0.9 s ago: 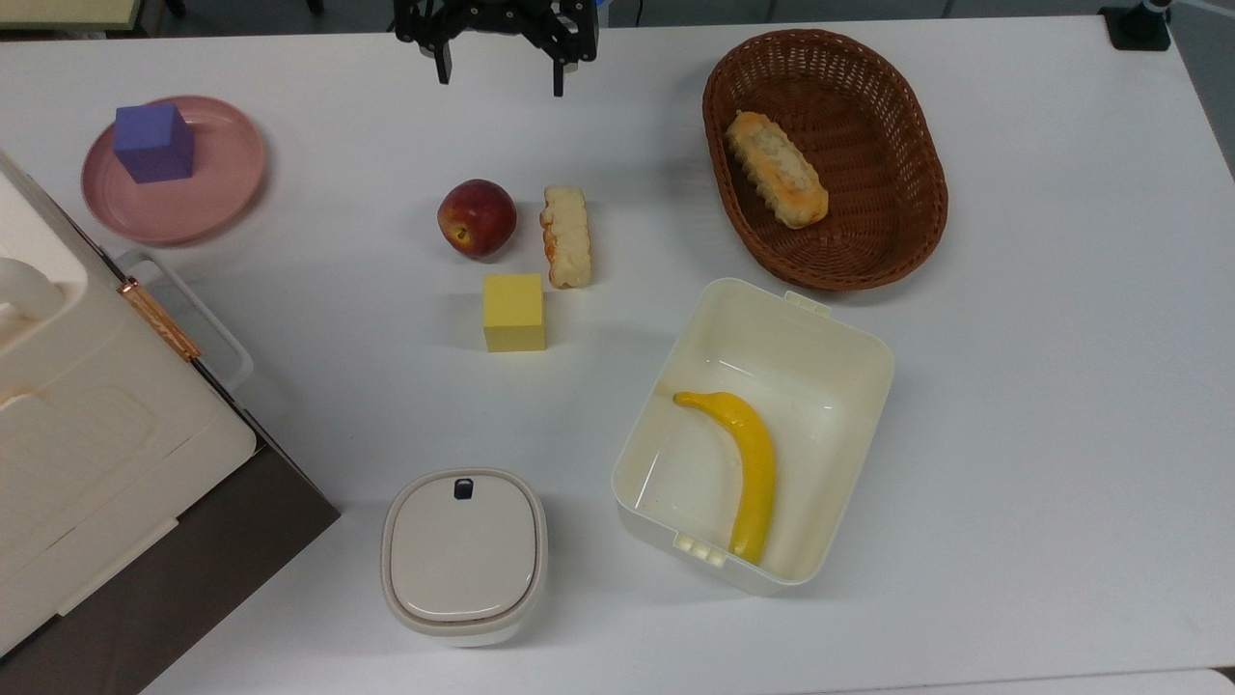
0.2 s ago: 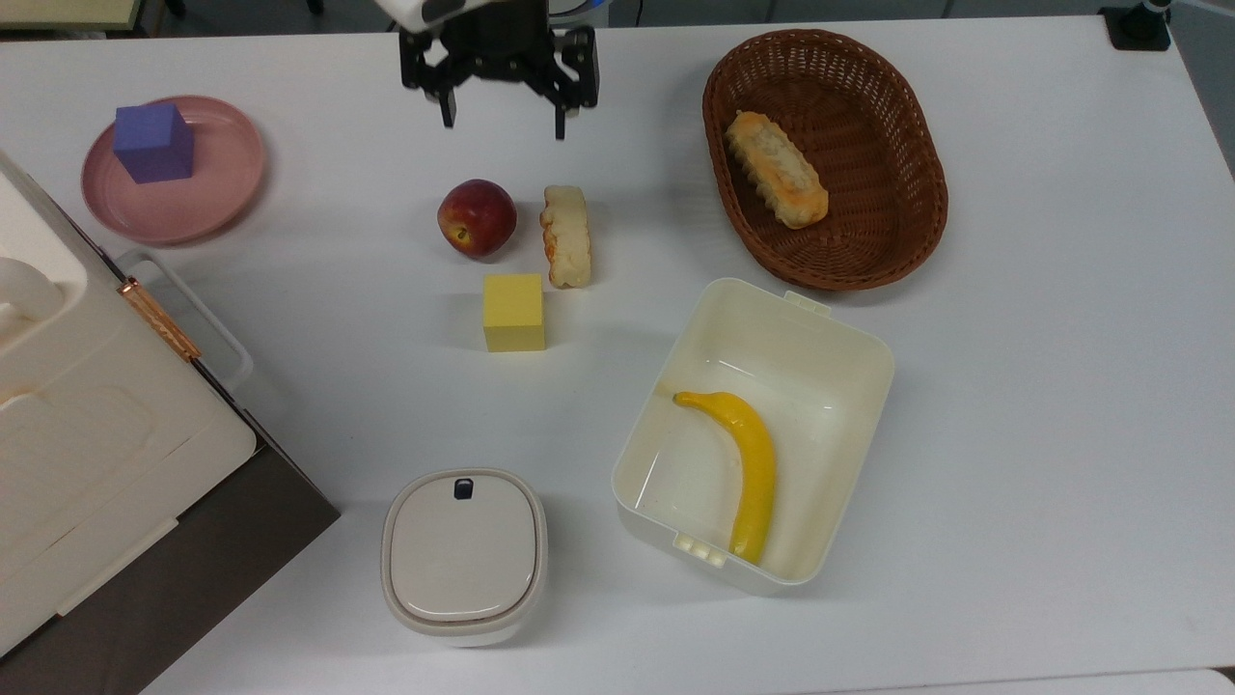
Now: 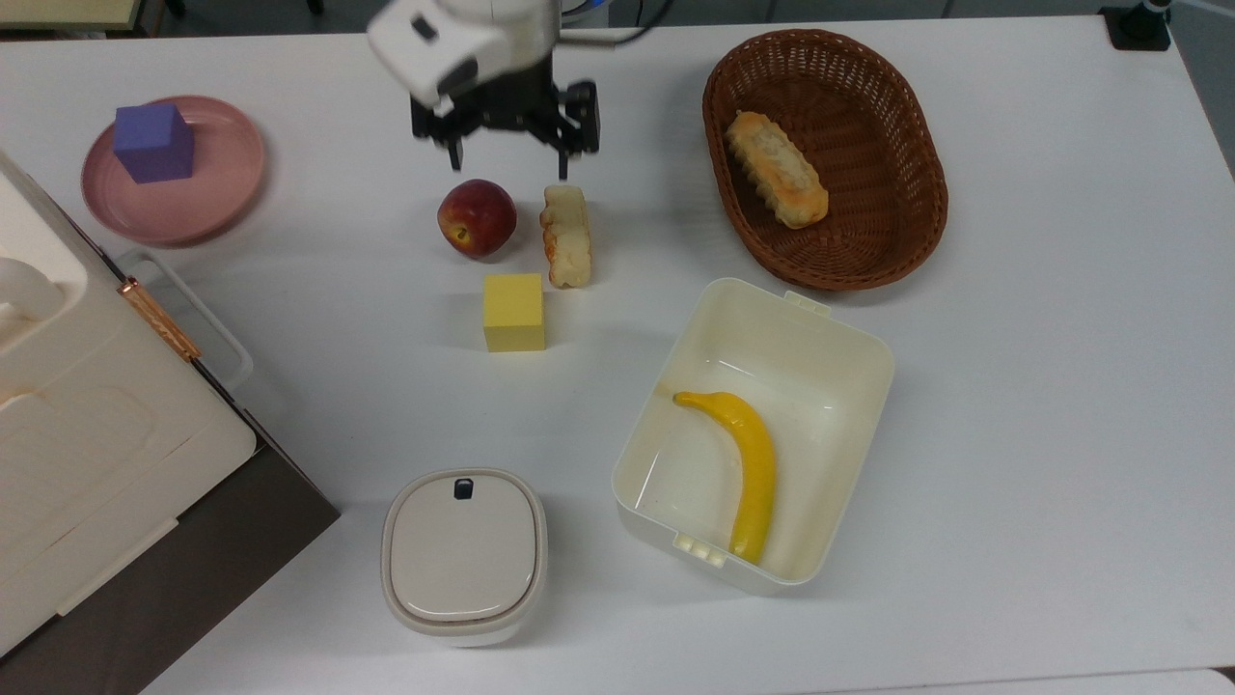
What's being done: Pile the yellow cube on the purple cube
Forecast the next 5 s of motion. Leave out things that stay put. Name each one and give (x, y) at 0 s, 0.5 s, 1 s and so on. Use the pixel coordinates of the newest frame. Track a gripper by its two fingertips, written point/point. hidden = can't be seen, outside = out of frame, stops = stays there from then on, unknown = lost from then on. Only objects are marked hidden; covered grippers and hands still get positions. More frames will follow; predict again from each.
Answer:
yellow cube: (513, 313) (513, 313) (512, 316) (511, 317) (501, 318) (310, 214) (136, 115) (125, 99) stops
black robot gripper: (457, 170)/(563, 180) (452, 269)/(546, 276) (456, 295)/(548, 299) (461, 304)/(551, 308) (466, 308)/(534, 312) (272, 198)/(347, 210) (89, 97)/(168, 106) (69, 85)/(152, 78) (57, 85)/(154, 72) (223, 139)/(333, 140) (422, 99)/(536, 114)

